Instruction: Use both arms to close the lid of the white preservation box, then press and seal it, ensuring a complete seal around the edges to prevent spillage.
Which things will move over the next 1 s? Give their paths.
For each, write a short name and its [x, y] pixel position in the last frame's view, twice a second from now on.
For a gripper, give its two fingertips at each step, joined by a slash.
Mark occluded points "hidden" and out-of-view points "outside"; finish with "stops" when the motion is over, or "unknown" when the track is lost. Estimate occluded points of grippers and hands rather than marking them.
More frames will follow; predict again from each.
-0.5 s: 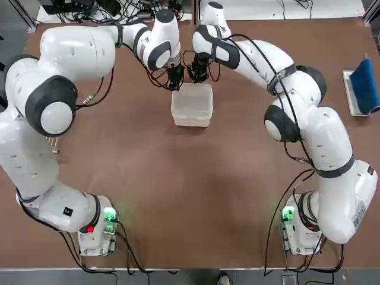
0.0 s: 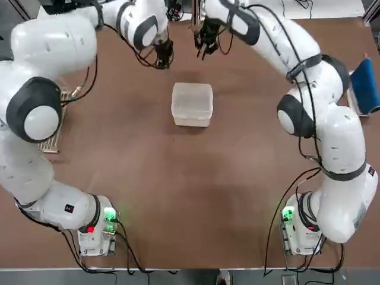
left gripper: [166, 69]/[169, 66] [129, 35]/[138, 24] outside
right gripper: [198, 57]/[202, 60] [229, 18]/[247, 26] outside

